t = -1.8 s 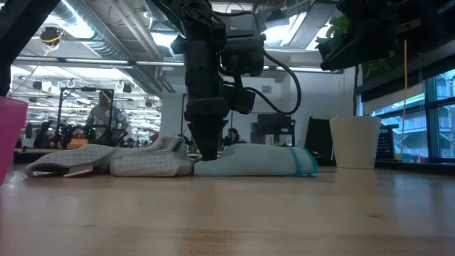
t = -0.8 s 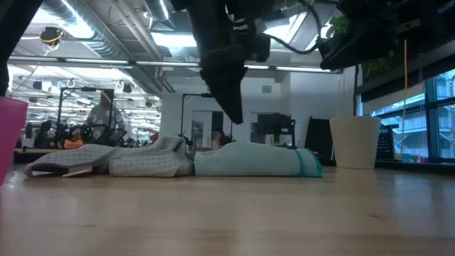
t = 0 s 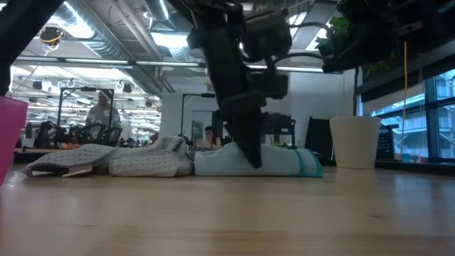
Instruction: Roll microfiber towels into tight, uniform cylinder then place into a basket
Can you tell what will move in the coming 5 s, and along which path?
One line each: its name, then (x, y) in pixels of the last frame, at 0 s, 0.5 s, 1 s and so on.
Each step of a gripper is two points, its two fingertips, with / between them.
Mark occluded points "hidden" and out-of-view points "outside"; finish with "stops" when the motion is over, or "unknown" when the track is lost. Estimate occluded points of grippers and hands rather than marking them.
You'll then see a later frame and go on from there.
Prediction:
light blue towel with teal trim: (257, 160) (257, 160) (257, 160) (257, 160) (259, 160) (238, 141) (216, 122) (140, 46) hidden hidden hidden
robot's left gripper: (252, 157)/(259, 165) (246, 171)/(252, 182) (245, 172)/(252, 183) (244, 173)/(251, 183) (247, 176)/(252, 181) (247, 176)/(247, 177) (214, 140)/(214, 140) (149, 58)/(148, 57) outside outside outside

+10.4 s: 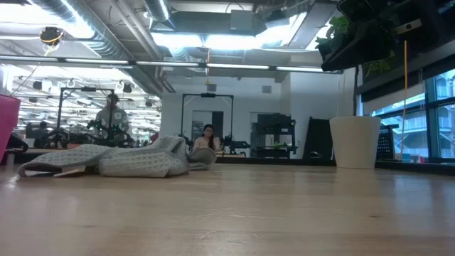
robot's left gripper: outside outside outside (43, 77)/(14, 71) (96, 101)/(88, 102) (92, 100)/(86, 102) (92, 90)/(86, 93) (95, 88)/(90, 91) stops
robot's right gripper: (331, 60)/(324, 63) (331, 60)/(324, 63) (331, 60)/(324, 63) (331, 60)/(324, 63) (331, 60)/(324, 63) (330, 58)/(322, 61) (314, 9)/(307, 17) (283, 26)/(278, 38) (237, 84)/(235, 91) (200, 138)/(200, 133) (200, 150)/(201, 144)

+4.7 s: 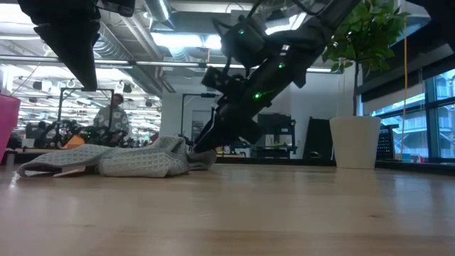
gray waffle towel: (122, 159) (123, 159) (130, 157) (175, 145) (196, 139) (196, 139) (197, 139) (198, 139) (201, 133) (206, 117) (210, 106)
robot's left gripper: (94, 88)/(93, 90) (94, 88)/(93, 90) (93, 88)/(96, 90) (90, 123)/(90, 129) (99, 144)/(104, 151) (103, 154)/(110, 160) (97, 162)/(103, 170) (108, 163)/(111, 167) (119, 136)/(119, 136) (129, 59)/(129, 59) (140, 22)/(140, 22)
robot's right gripper: (195, 146)/(195, 140) (196, 148)/(197, 146) (207, 129)/(207, 129) (231, 66)/(231, 66) (230, 60)/(230, 60) (230, 60)/(230, 60) (230, 60)/(230, 60) (230, 60)/(230, 60) (240, 52)/(240, 52) (262, 29)/(262, 29) (280, 18)/(280, 18)

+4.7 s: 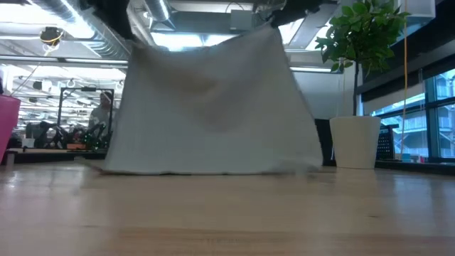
gray waffle towel: (210, 109) (210, 103) (210, 97) (213, 110) (211, 124) (209, 146) (206, 149) (204, 152) (204, 146) (202, 150) (202, 155)
robot's left gripper: (132, 41)/(132, 41) (140, 19)/(140, 19) (143, 23)/(143, 23) (148, 29)/(148, 29) (119, 60)/(119, 60) (93, 89)/(93, 89) (51, 105)/(51, 105) (84, 113)/(84, 113) (112, 112)/(112, 112) (120, 115)/(120, 115) (115, 131)/(115, 131)
robot's right gripper: (272, 22)/(272, 22) (283, 24)/(283, 24) (284, 30)/(284, 30) (292, 52)/(292, 52) (308, 69)/(308, 69) (323, 99)/(323, 99) (351, 118)/(351, 118) (323, 112)/(323, 112) (304, 113)/(304, 113) (289, 120)/(289, 120) (286, 133)/(286, 133)

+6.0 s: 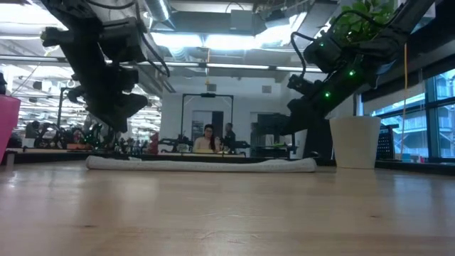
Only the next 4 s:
gray waffle towel: (201, 165) (201, 165) (201, 164) (200, 165) (199, 166) (197, 168) (193, 168) (190, 169) (186, 170)
robot's left gripper: (120, 130)/(125, 132) (123, 138)/(126, 139) (121, 157)/(124, 160) (115, 171)/(118, 173) (141, 167)/(142, 168) (141, 139)/(144, 140) (127, 165)/(129, 167) (136, 170)/(138, 171) (158, 145)/(160, 145)
robot's right gripper: (280, 132)/(285, 130) (281, 134)/(277, 141) (284, 168)/(282, 171) (274, 160)/(276, 161) (265, 150)/(270, 150) (249, 130)/(250, 134) (251, 160)/(253, 160) (253, 161)/(257, 161) (250, 143)/(254, 144)

